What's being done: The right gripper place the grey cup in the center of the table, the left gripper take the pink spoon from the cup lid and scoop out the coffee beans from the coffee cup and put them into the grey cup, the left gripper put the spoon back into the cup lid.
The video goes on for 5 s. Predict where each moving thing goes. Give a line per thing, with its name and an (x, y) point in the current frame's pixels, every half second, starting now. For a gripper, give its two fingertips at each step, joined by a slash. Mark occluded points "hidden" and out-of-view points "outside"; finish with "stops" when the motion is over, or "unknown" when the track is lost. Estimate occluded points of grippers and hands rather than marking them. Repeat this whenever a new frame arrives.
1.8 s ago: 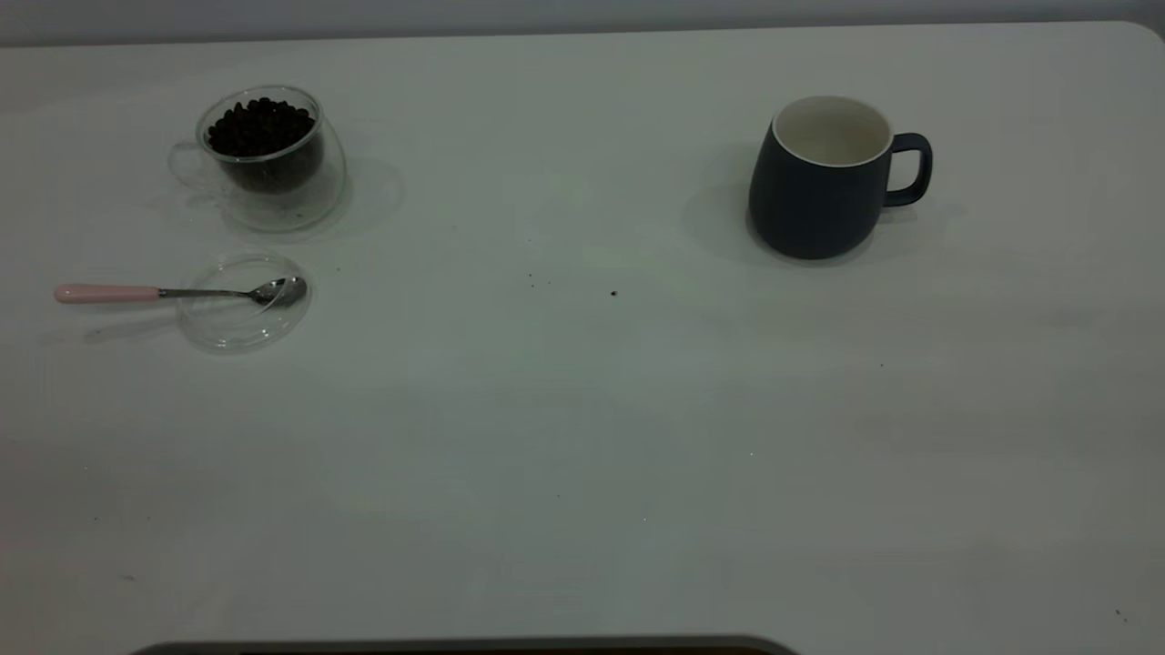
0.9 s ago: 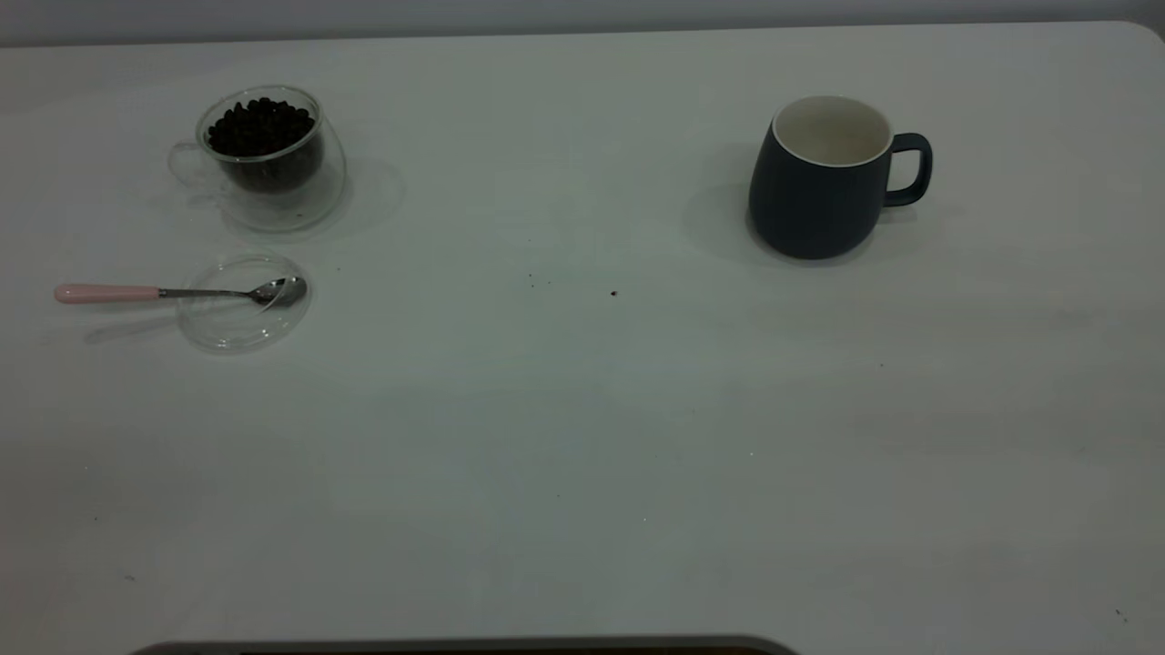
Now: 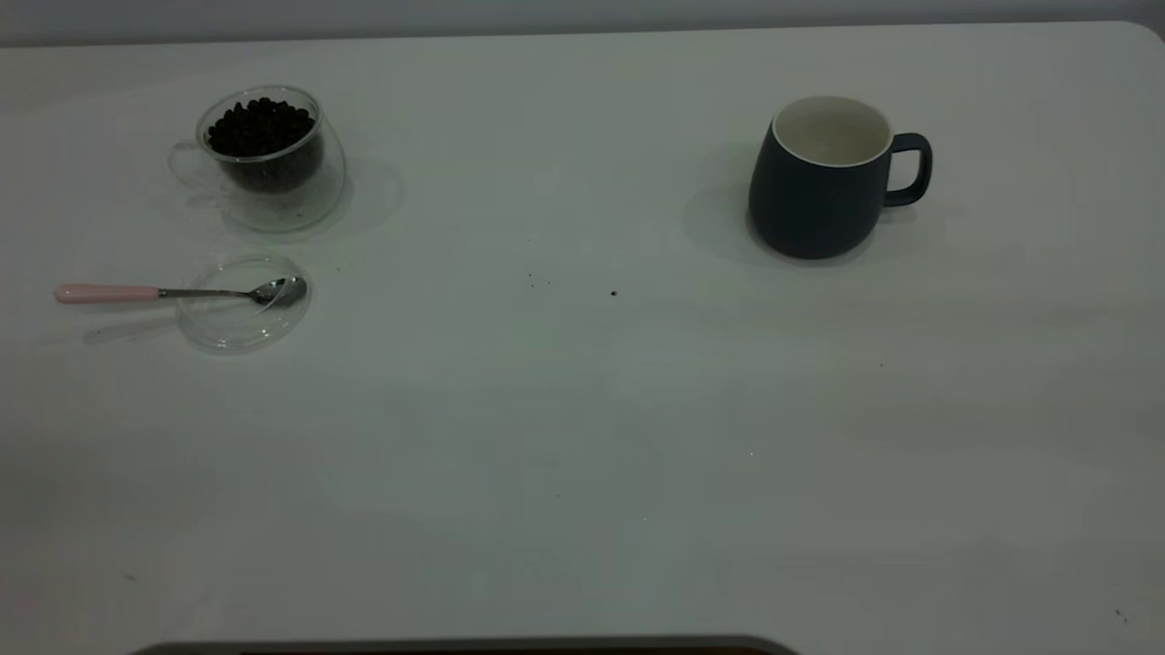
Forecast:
dark grey mug: (830, 176) (830, 176) (830, 176) (830, 176) (828, 175) (704, 180) (650, 182) (612, 184) stops
robot's right gripper: outside outside (1095, 41)/outside (993, 149)/(987, 87) (898, 193)/(894, 134) (752, 207)/(751, 147) (689, 203)/(690, 145) (813, 57)/(866, 41) outside outside outside

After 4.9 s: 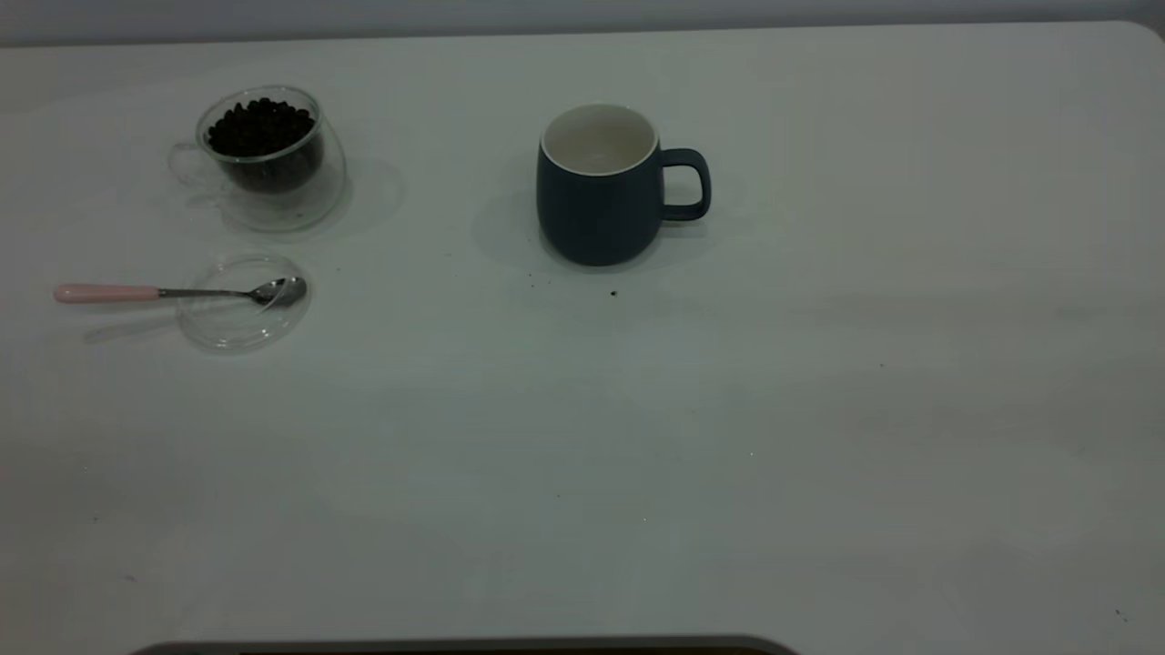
robot's left gripper: outside outside outside outside outside outside outside outside (37, 307)/(76, 270) (95, 293)/(130, 257) (89, 307)/(120, 270)

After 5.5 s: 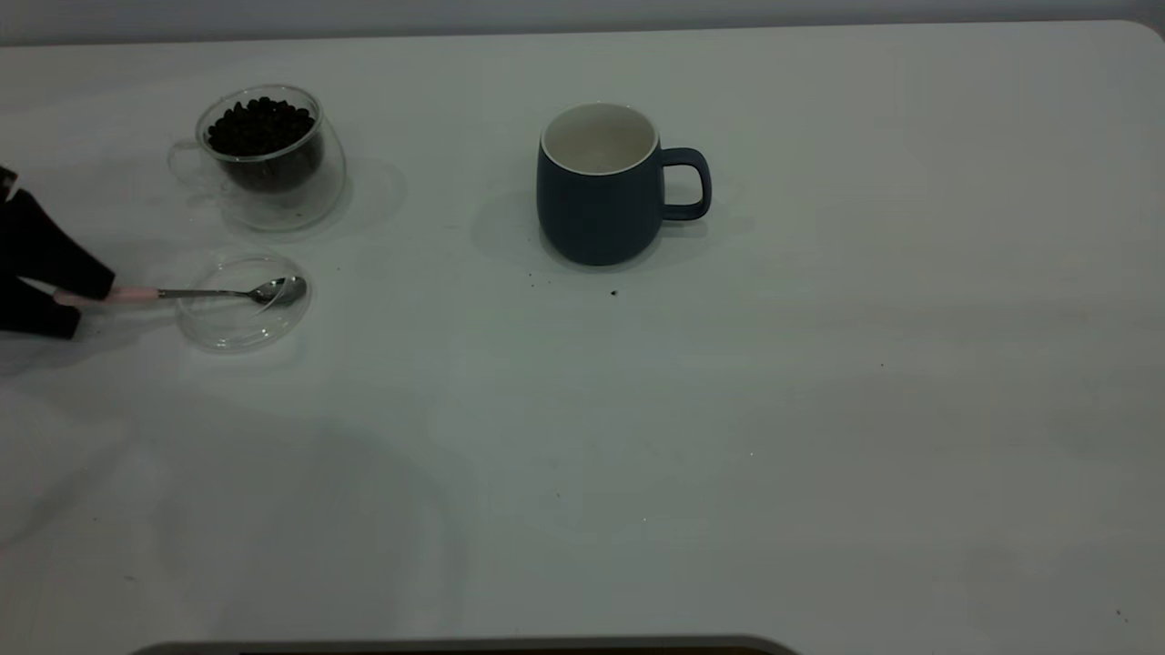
pink-handled spoon: (180, 293) (180, 293) (180, 293) (180, 292) (168, 271) (165, 258) (172, 257) (146, 161) (114, 47) (128, 56) (150, 89)
robot's left gripper: (100, 326)/(132, 287) (118, 328)/(148, 288) (130, 334)/(157, 294) (141, 330)/(159, 302) (134, 285)/(142, 271) (124, 262)/(131, 248) (127, 258)/(132, 248) (70, 208)/(74, 199) (60, 35)/(63, 24) (101, 87)/(104, 78) (125, 118)/(129, 110)

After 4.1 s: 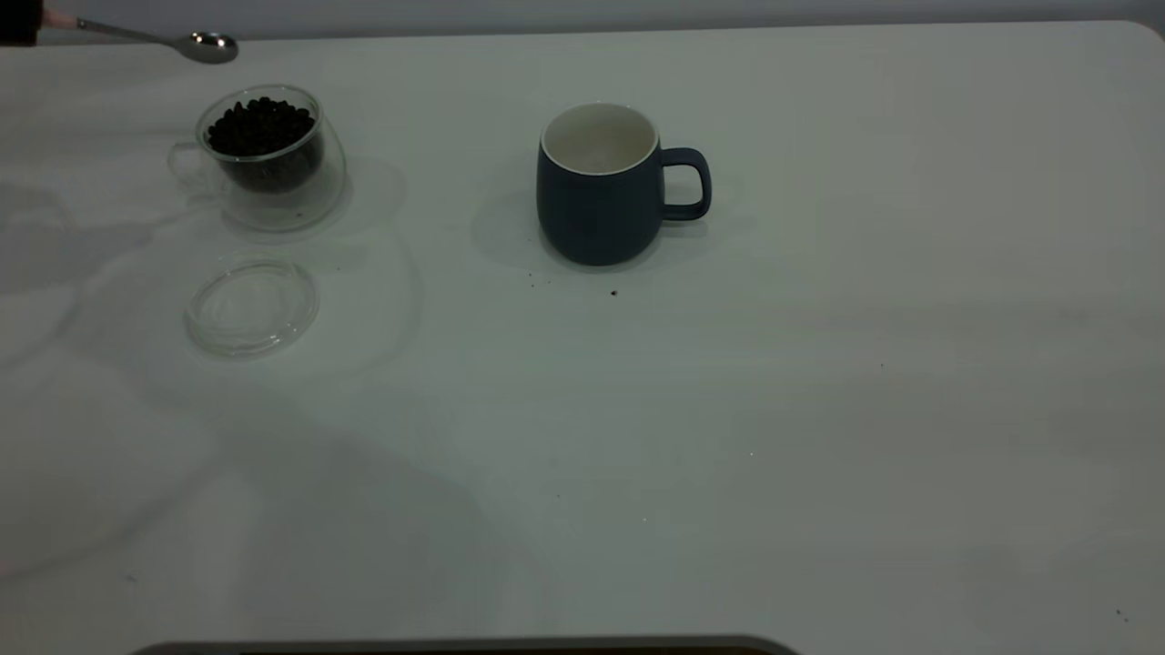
pink-handled spoon: (109, 29) (131, 61) (154, 94) (176, 126) (177, 126) (177, 126) (167, 114) (168, 101) (170, 87) (200, 68) (286, 50)
robot's left gripper: (61, 41)/(65, 32) (107, 93)/(111, 84) (131, 127)/(136, 119) (146, 135)/(150, 126) (145, 136)/(150, 126) (145, 133)/(149, 122) (128, 122)/(131, 110) (131, 112)/(133, 101) (127, 103)/(128, 91) (134, 84)/(135, 71) (254, 64)/(255, 51)

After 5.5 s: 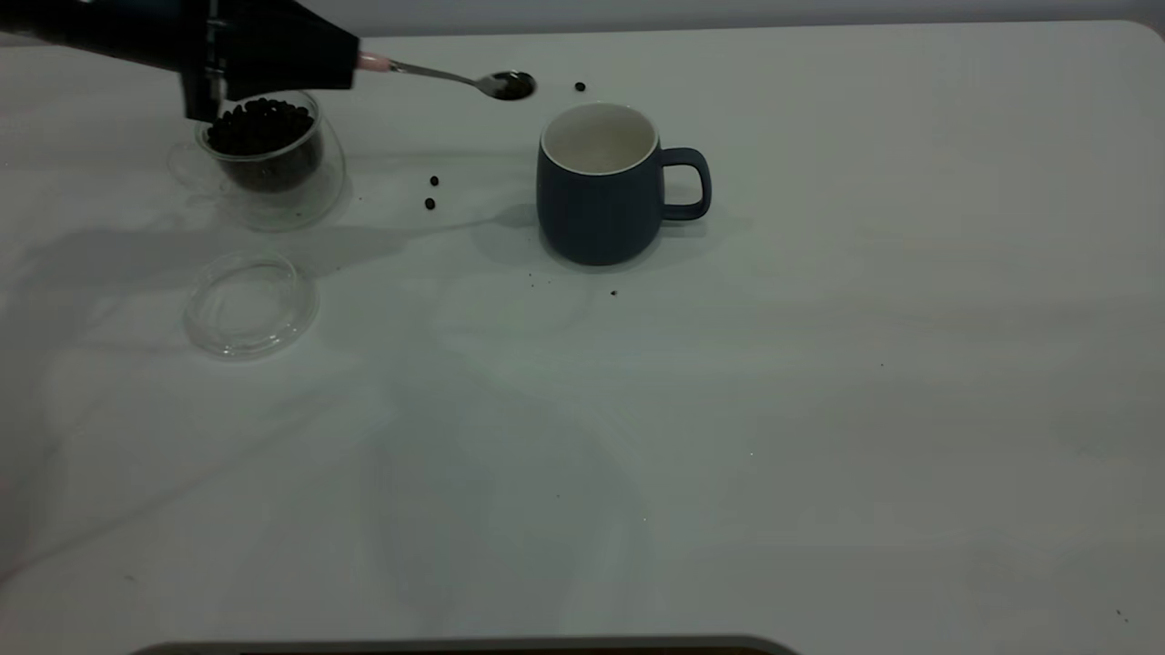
pink-handled spoon: (415, 71) (473, 90) (452, 99) (312, 91) (173, 84) (168, 225) (160, 249) (165, 277) (195, 274) (214, 283) (216, 296)
clear glass lid: (251, 307) (251, 307) (251, 307) (251, 307) (251, 307) (251, 307) (251, 307) (251, 307) (265, 309) (274, 310) (275, 311)
robot's left gripper: (384, 82)/(387, 70) (458, 105)/(464, 98) (482, 67)/(486, 66) outside (114, 90)/(116, 82) (115, 223)/(118, 215) (105, 227)/(109, 218) (120, 278)/(126, 269) (165, 277)/(169, 266) (164, 289)/(172, 270) (104, 264)/(126, 217)

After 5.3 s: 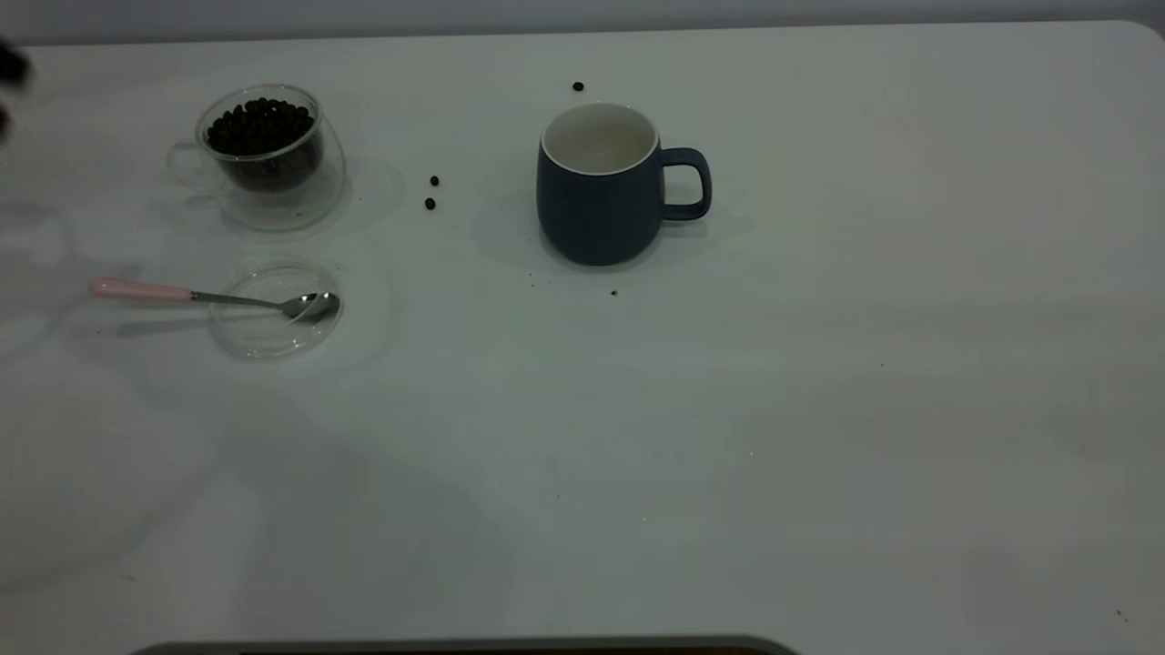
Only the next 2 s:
robot's left gripper: (7, 86)/(28, 32) outside outside outside outside

